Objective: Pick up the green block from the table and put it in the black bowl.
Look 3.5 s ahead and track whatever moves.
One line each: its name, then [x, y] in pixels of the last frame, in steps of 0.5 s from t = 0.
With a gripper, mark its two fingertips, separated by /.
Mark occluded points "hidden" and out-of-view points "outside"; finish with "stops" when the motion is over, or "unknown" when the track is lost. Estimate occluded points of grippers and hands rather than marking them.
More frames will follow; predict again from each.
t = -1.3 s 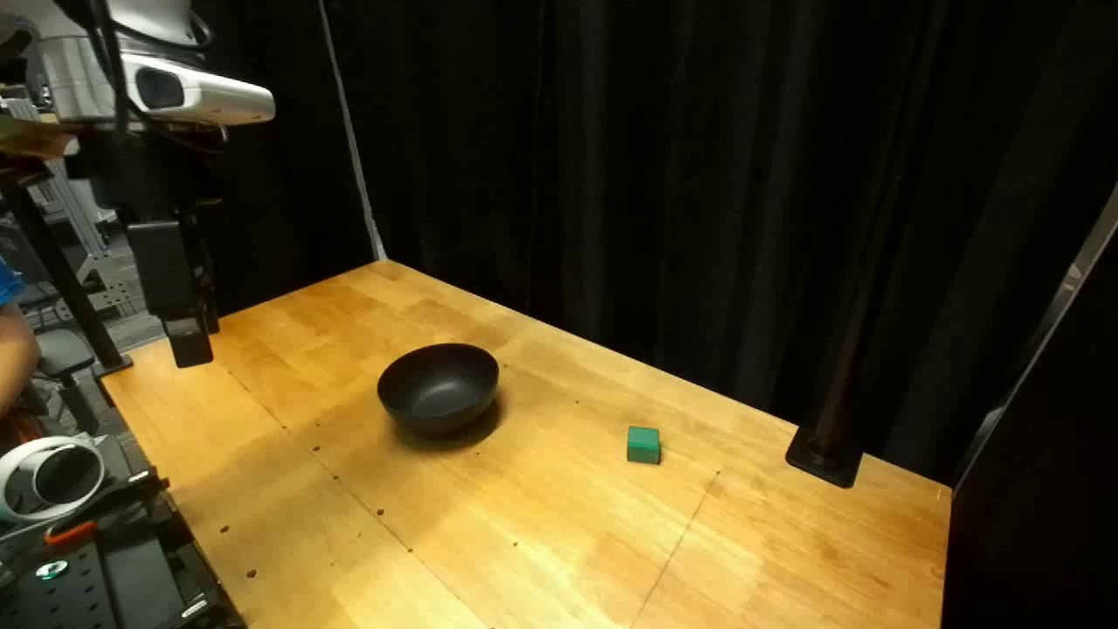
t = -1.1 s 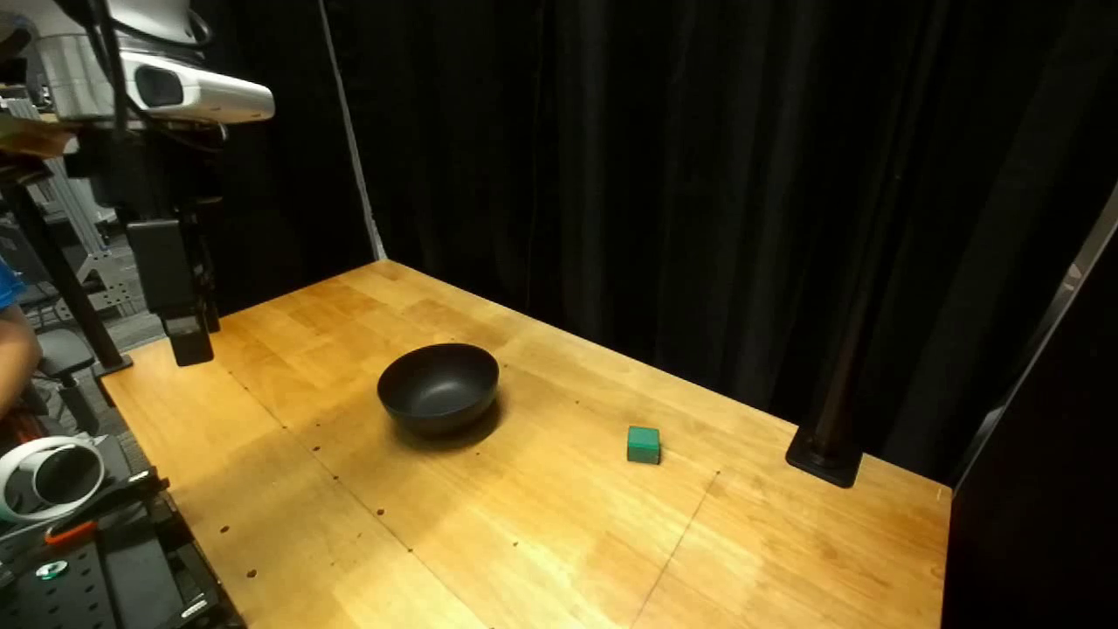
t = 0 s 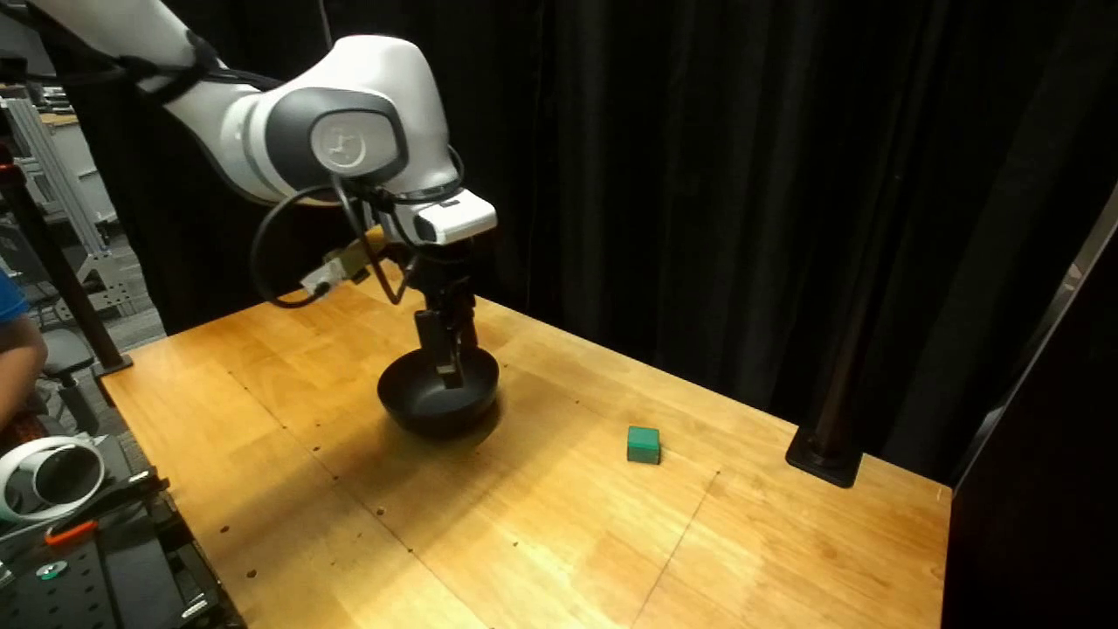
green block: [643, 444] [643, 444] [643, 444] [643, 444] [635, 440] [579, 407] [523, 375] [486, 353]
gripper: [457, 387]/[470, 349] [572, 402]/[591, 364] [607, 410]/[628, 375] [600, 449]/[622, 413] [628, 470]/[645, 439] [638, 449]/[648, 432] [565, 372]/[577, 358] [441, 364]/[456, 352]

